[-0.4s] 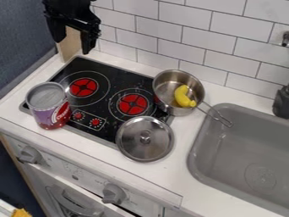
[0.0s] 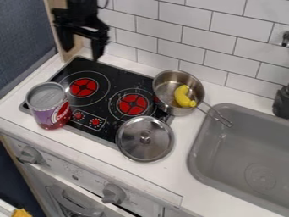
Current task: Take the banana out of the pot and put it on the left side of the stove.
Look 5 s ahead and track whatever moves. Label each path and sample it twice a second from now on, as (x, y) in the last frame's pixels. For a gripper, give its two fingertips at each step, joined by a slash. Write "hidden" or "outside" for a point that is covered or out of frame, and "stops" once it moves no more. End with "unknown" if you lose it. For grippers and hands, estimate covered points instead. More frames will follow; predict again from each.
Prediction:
yellow toy banana: (183, 97) (183, 97) (183, 97) (183, 97) (182, 97) (179, 96) (179, 93) (146, 54) (92, 42) (82, 53) (71, 64)
black robot gripper: (67, 50)/(95, 61) (109, 60)/(138, 69) (152, 70)/(181, 77) (168, 81)/(197, 89) (169, 91)/(192, 98) (171, 94)/(186, 99) (171, 90)/(187, 95) (138, 51)/(153, 57) (85, 39)/(99, 46) (75, 50)/(89, 57) (65, 62)/(79, 68)

